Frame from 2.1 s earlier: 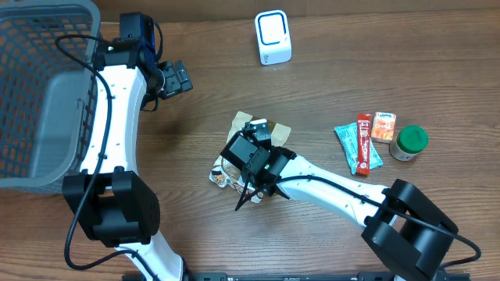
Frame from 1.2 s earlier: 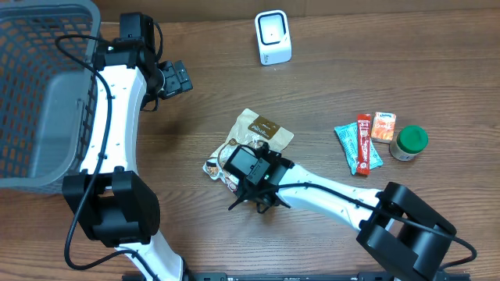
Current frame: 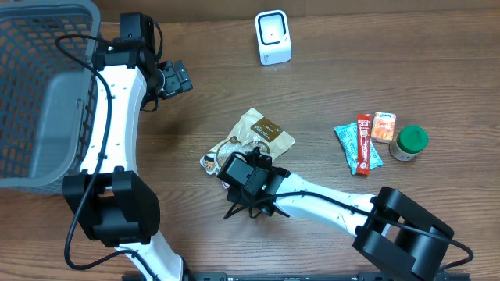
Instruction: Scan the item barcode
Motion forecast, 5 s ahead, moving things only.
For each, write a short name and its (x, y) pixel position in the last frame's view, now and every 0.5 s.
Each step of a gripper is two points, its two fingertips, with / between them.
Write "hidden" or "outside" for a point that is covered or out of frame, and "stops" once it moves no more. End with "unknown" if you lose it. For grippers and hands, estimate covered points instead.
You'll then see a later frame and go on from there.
robot's left gripper: (149, 102)/(185, 86) (149, 102)/(185, 86) (154, 103)/(185, 89) (191, 141)/(204, 137) (180, 154)/(202, 147) (201, 171)/(219, 164) (210, 172)/(226, 165) (212, 174)/(227, 167) (211, 171)/(226, 165) stops
robot's right gripper: (242, 193)/(242, 193) (238, 167)/(261, 159) (260, 147)/(286, 137) (262, 146)/(289, 135) (259, 143)/(287, 131) (256, 138)/(283, 125) (260, 136)/(286, 123) (258, 146)/(283, 135) (250, 154)/(271, 146) (247, 154)/(264, 149) (245, 155)/(262, 150)

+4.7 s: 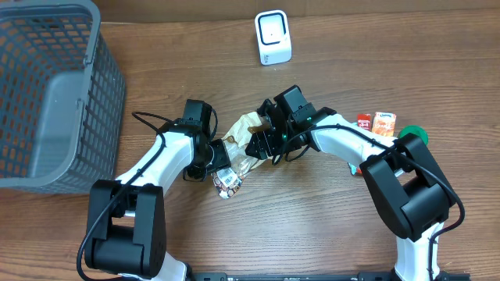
beige snack pouch: (243, 153) (237, 153) (233, 153) (231, 155) (231, 156) (230, 158) (231, 161) (235, 163) (237, 166) (233, 169) (233, 170)
robot's left gripper: (212, 171)/(228, 165) (210, 171)/(227, 164) (197, 155)/(230, 142) (184, 159)/(215, 143) (172, 169)/(204, 153) (182, 173)/(203, 162) (195, 170)/(209, 162) (210, 164)/(216, 162) (204, 172)/(225, 163) (186, 146)/(218, 132) (180, 185)/(212, 167)
robot's right gripper: (247, 153)/(265, 148) (245, 156)/(261, 151) (242, 158)/(261, 152) (244, 158)/(264, 153) (261, 145)/(286, 139) (261, 142)/(293, 135) (255, 149)/(284, 145) (252, 151)/(276, 149) (250, 152)/(272, 152) stops

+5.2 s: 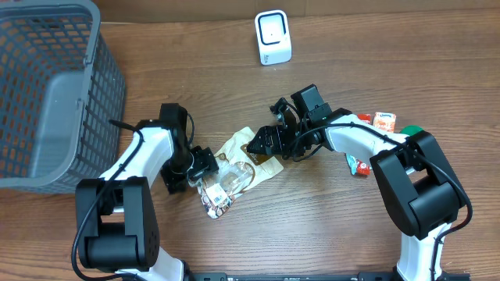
beige snack pouch: (234, 170) (238, 174) (246, 167) (250, 163) (250, 165) (250, 165) (252, 165) (252, 161) (255, 141) (256, 140) (261, 139)
robot's left gripper: (188, 189)/(215, 174) (207, 179)/(209, 178) (213, 163)/(213, 163) (210, 160)/(222, 154) (192, 179)/(222, 164) (211, 180)/(232, 167) (217, 179)/(230, 171) (224, 169)/(226, 168) (225, 140)/(227, 138) (229, 140)/(232, 138) (215, 139)/(233, 129)
robot's right gripper: (250, 152)/(273, 152) (257, 154)/(281, 156) (274, 147)/(298, 150) (274, 152)/(297, 154) (274, 152)/(297, 154) (274, 152)/(297, 154) (274, 152)/(297, 154) (283, 149)/(306, 153) (286, 142)/(307, 146) (260, 147)/(270, 144) (264, 144)/(269, 142)

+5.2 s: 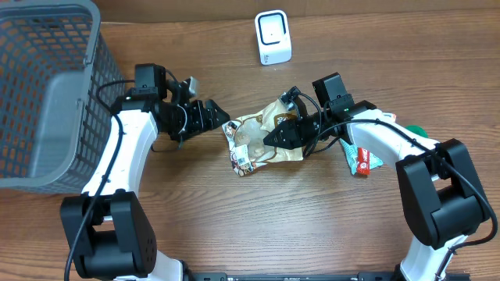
beige snack pouch: (263, 138) (277, 108) (273, 91) (274, 56) (277, 16) (264, 12) (261, 16) (262, 21) (262, 27) (262, 23) (276, 66)
robot's left gripper: (205, 128)/(226, 119) (149, 133)/(182, 119) (142, 134)/(176, 119) stops
robot's right gripper: (266, 142)/(271, 140) (279, 121)/(285, 116) (277, 107)/(283, 100) (284, 79)/(290, 70) (284, 40)/(290, 30) (273, 33)/(277, 24) (273, 34)/(276, 26) (274, 44)/(277, 36) (274, 45)/(277, 37) (274, 41)/(278, 34) (294, 62)/(301, 53)

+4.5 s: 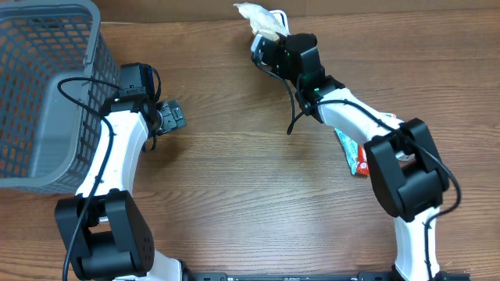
beige snack pouch: (262, 23) (276, 66) (290, 109) (303, 151) (296, 153) stops
robot's right gripper: (274, 41)/(278, 34) (294, 62)/(301, 53) (304, 145)/(311, 140) (315, 152)/(344, 136) (323, 139)/(359, 125) (324, 138)/(361, 127) (324, 138)/(361, 127) (328, 126)/(367, 115) (370, 121)/(424, 108) (444, 180)/outside (419, 169)/(476, 161)

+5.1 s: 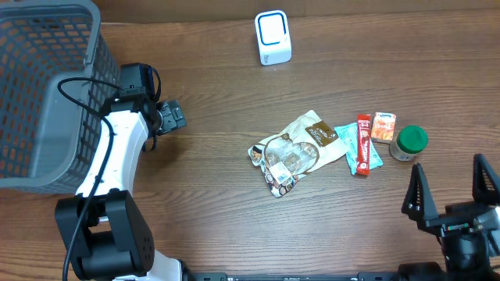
robot's left gripper: (141, 134)/(176, 119) (141, 134)/(176, 119) (141, 134)/(176, 119) (141, 134)/(176, 119) (141, 134)/(176, 119) (140, 128)/(176, 113) (95, 117)/(141, 96) (91, 155)/(139, 135) (114, 201)/(158, 183) (105, 167)/(152, 160) (130, 154)/(173, 152)
robot's right gripper: (418, 163)/(476, 152) (395, 157)/(446, 145) (372, 162)/(413, 154) stops

